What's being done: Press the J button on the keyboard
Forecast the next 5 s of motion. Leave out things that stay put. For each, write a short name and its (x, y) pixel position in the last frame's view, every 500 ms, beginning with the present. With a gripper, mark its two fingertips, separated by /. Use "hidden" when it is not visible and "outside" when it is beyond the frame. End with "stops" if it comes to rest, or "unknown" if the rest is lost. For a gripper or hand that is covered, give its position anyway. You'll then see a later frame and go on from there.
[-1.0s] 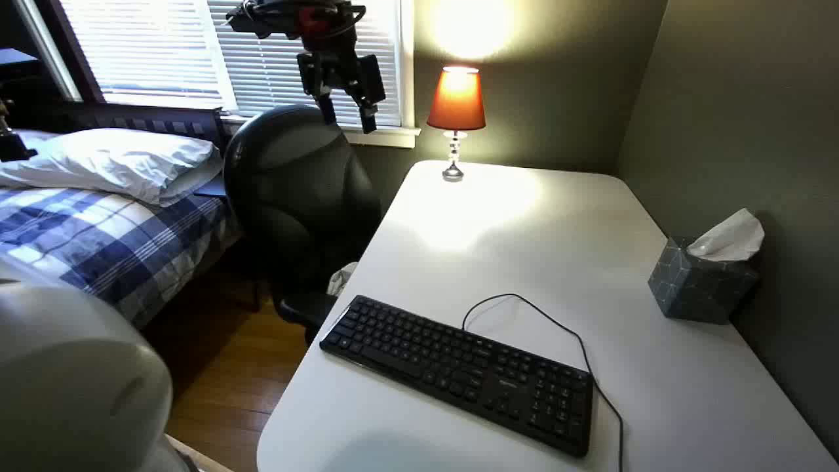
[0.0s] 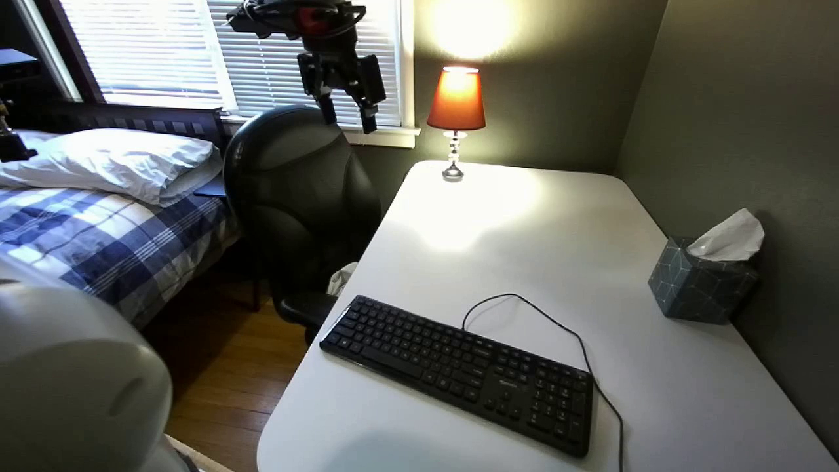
gripper: (373, 132)/(335, 124) (417, 158)/(379, 149) (453, 200)/(407, 195) (458, 246)/(408, 239) (454, 280)/(403, 272) (448, 303)/(397, 294) (448, 304)/(397, 294) (448, 304)/(398, 294) (446, 309)/(396, 299) (436, 325)/(401, 317) (420, 332)/(415, 331)

